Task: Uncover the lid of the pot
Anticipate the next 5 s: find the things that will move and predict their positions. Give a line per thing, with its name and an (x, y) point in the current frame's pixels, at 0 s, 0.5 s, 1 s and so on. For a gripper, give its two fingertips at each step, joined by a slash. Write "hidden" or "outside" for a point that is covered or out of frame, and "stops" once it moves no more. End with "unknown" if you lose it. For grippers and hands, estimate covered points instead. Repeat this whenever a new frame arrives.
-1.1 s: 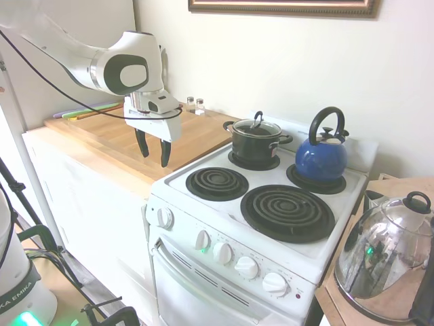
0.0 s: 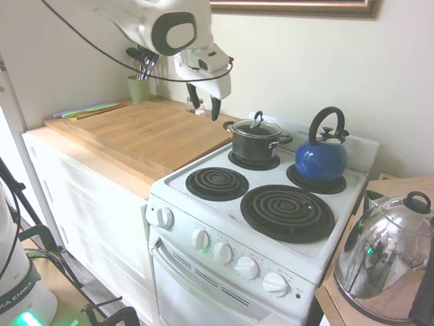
glass pot lid: (257, 126) (257, 126) (257, 126) (257, 126) (257, 126) (252, 119) (234, 96) (212, 77) (137, 99) (115, 118) (127, 119)
gripper: (216, 118)/(200, 107) (251, 109)/(231, 102) (261, 112)/(240, 107) (266, 115)/(250, 111) (263, 117)/(256, 115) (259, 115)/(259, 115) (259, 93)/(259, 93) (211, 60)/(211, 60) (133, 88)/(133, 88) (116, 106)/(116, 106) (128, 105)/(128, 105)

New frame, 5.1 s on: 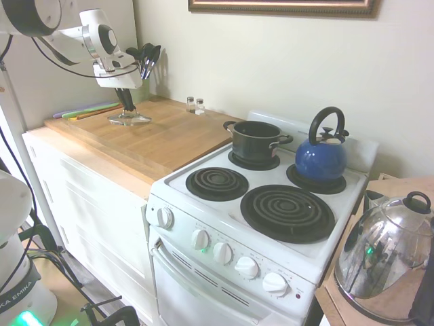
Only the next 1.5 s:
glass pot lid: (130, 119) (135, 126) stops
gripper: (131, 108)/(131, 108) (135, 115)/(135, 115) (138, 115)/(137, 115) (140, 109)/(134, 109)

